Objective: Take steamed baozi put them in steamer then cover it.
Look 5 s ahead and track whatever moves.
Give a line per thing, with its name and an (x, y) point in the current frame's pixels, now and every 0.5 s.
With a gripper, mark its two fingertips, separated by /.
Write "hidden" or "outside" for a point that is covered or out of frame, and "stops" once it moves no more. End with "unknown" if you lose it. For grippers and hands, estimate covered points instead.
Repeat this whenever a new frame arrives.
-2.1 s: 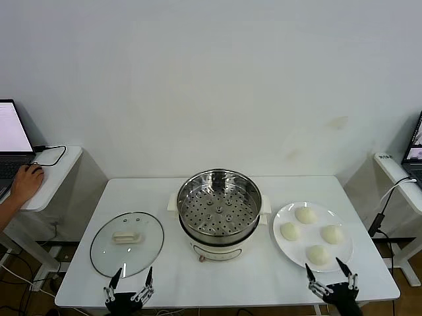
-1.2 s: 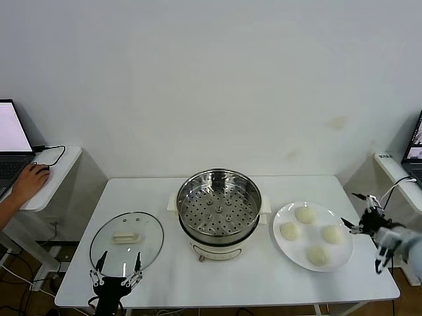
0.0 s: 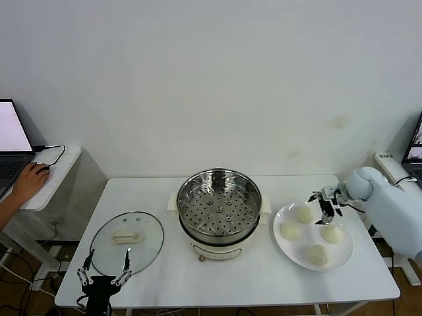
white baozi: (305, 215) (305, 215) (305, 214) (306, 209) (302, 191) (268, 188) (234, 185) (219, 185) (218, 188) stops
robot's left gripper: (93, 249)/(126, 251) (92, 248)/(125, 249) (90, 247)/(124, 248) (90, 245)/(124, 246) (92, 241)/(126, 243) (88, 239)/(123, 241) (85, 240)/(120, 241) (84, 241)/(119, 242) (83, 240)/(119, 241) (84, 236)/(120, 237) (85, 229)/(121, 231)
robot's right gripper: (309, 203)/(315, 223) (307, 205)/(313, 225) (305, 207)/(310, 222) (308, 202)/(313, 217) (293, 163)/(298, 179) (238, 150)/(248, 165) (216, 177)/(229, 188) (214, 185)/(228, 192) (210, 182)/(230, 191) (225, 160)/(243, 177) (282, 171)/(294, 196)

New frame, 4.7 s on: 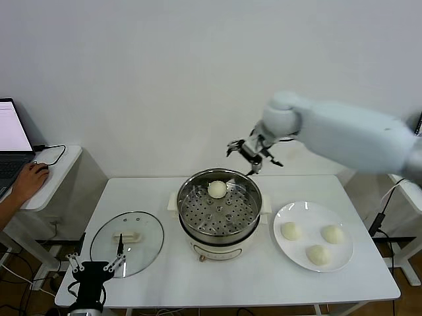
white baozi: (290, 231) (290, 231) (290, 231) (290, 231) (290, 230) (291, 228) (298, 216) (284, 182) (239, 179) (210, 194) (196, 205)
robot's left gripper: (84, 233)/(120, 234) (86, 229)/(121, 231) (81, 230)/(117, 232) (78, 231)/(114, 232) (76, 231)/(113, 233) (76, 231)/(112, 233) (80, 228)/(116, 230) (80, 224)/(116, 226) (76, 222)/(113, 223) (71, 223)/(109, 223) (72, 222)/(109, 223)
robot's right gripper: (245, 155)/(261, 176) (298, 187)/(308, 212) (306, 206)/(314, 231) (298, 216)/(305, 238) (290, 221)/(296, 241) (291, 222)/(296, 238) (299, 207)/(303, 223) (280, 166)/(283, 185) (232, 172)/(235, 191) (205, 190)/(207, 208) (197, 195)/(199, 215)

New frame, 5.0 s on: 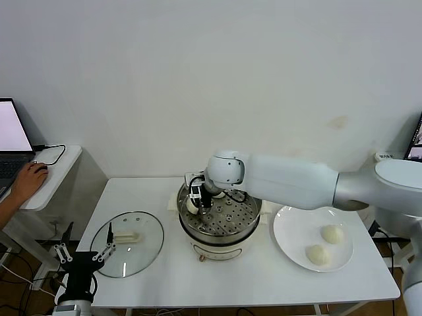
white baozi: (318, 255) (318, 255) (318, 255) (318, 255) (318, 255) (318, 255) (312, 238) (300, 206) (284, 184) (255, 200) (225, 217)
robot's left gripper: (72, 222)/(109, 223) (76, 220)/(113, 221) (81, 220)/(119, 222) (82, 223)/(119, 225) (80, 225)/(117, 227) (80, 225)/(117, 226) (79, 224)/(117, 225) (79, 220)/(117, 221) (78, 220)/(116, 221) (70, 221)/(109, 221) (66, 225)/(105, 224)
robot's right gripper: (197, 195)/(199, 215) (216, 178)/(221, 203) (281, 190)/(291, 216) (324, 228)/(334, 254) (324, 238)/(334, 263) (318, 242)/(326, 265) (317, 244)/(323, 261) (316, 213)/(321, 229) (268, 167)/(274, 184) (228, 191)/(240, 205) (214, 212)/(230, 221)

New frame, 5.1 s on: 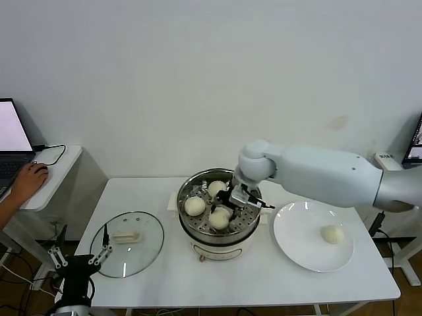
white baozi: (332, 234) (332, 234) (332, 234) (332, 234) (332, 234) (332, 234) (332, 234) (333, 230) (325, 206) (281, 180) (245, 187)
robot's left gripper: (65, 226)/(105, 225) (67, 225)/(106, 224) (68, 222)/(108, 222) (77, 220)/(115, 221) (76, 223)/(114, 224) (74, 223)/(112, 224) (73, 224)/(111, 225) (72, 224)/(111, 225) (74, 221)/(112, 223) stops
robot's right gripper: (214, 215)/(230, 223) (213, 206)/(236, 217) (247, 170)/(264, 192) (312, 189)/(321, 214) (337, 213)/(344, 237) (340, 221)/(346, 244) (333, 223)/(339, 245) (332, 227)/(337, 241) (330, 200)/(333, 215) (277, 164)/(278, 181) (247, 181)/(247, 197)

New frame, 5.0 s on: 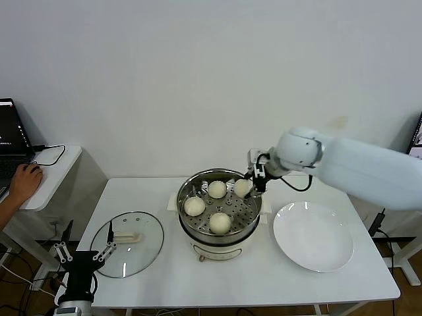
white baozi: (243, 188) (242, 197) (241, 203) stops
robot's left gripper: (72, 221)/(110, 222) (71, 222)/(110, 222) (73, 219)/(111, 220) (77, 220)/(115, 221) (86, 225)/(121, 227) (96, 235)/(122, 247) (111, 236)/(120, 251) (119, 224)/(124, 239) (122, 219)/(125, 234) (126, 214)/(130, 228) (128, 219)/(130, 225)
robot's right gripper: (246, 182)/(247, 198) (244, 196)/(244, 211) (242, 180)/(241, 204) (248, 149)/(236, 174) (279, 148)/(254, 164) (351, 205)/(321, 209) (383, 237)/(349, 236) (392, 251)/(357, 248) (392, 256)/(357, 252) (390, 257)/(355, 254) (387, 258)/(352, 256)

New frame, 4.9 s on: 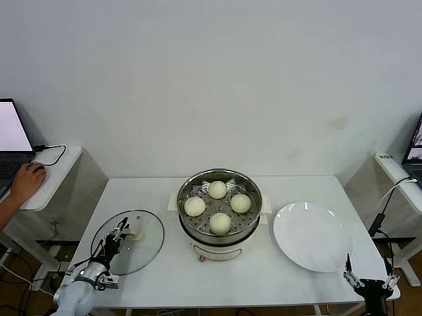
glass lid with cream handle: (128, 242) (122, 238) (111, 225) (140, 211) (168, 199) (197, 199) (221, 199) stops
robot's left gripper: (128, 218)/(130, 226) (124, 218)/(125, 219) (110, 203)/(111, 205) (127, 180)/(128, 181) (165, 173)/(166, 175) (203, 170)/(203, 172) (225, 176)/(225, 178) (225, 177)/(225, 179) (225, 179)/(225, 181) (225, 175)/(226, 184) (208, 181)/(215, 201)
robot's right gripper: (388, 258)/(353, 255) (382, 257)/(348, 255) (371, 253)/(338, 253) (357, 253)/(326, 253) (341, 248)/(312, 250) (337, 249)/(308, 251) (336, 250)/(307, 252) stops

